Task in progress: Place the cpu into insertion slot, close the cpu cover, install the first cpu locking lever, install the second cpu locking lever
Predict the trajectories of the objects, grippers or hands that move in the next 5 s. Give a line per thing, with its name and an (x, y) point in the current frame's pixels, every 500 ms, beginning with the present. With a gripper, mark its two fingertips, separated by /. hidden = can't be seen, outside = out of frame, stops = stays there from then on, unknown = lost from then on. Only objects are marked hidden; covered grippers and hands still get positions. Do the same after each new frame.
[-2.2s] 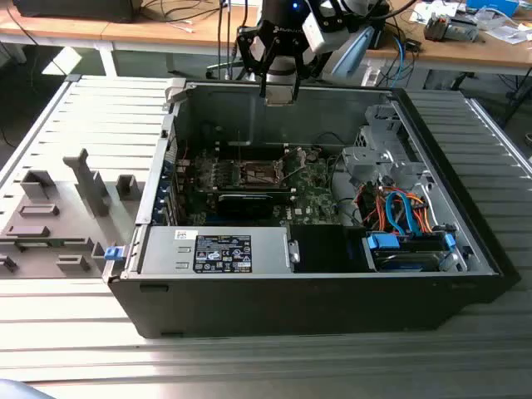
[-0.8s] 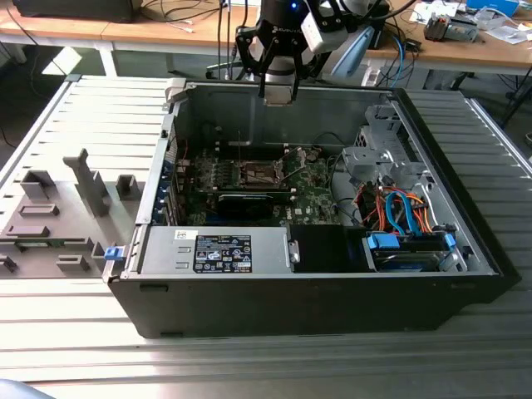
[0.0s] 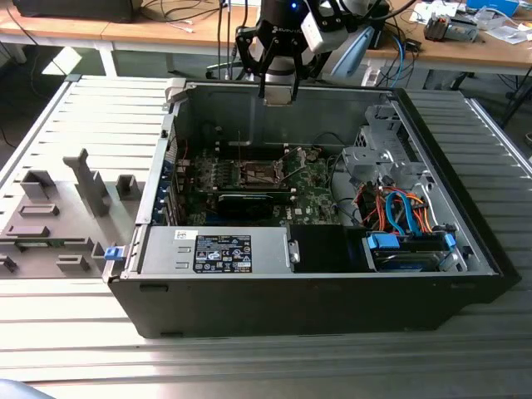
silver CPU chip: (278, 96) (278, 97) (278, 97) (278, 97) (278, 97) (278, 98) (277, 100) (277, 103) (276, 106) stops
gripper: (290, 98)/(264, 97) (290, 98)/(264, 97) (290, 99)/(264, 97) (290, 99)/(264, 98) (290, 99)/(264, 98) (290, 101)/(264, 99) (290, 102)/(264, 101) (290, 105)/(263, 104) (289, 107)/(262, 106) stops

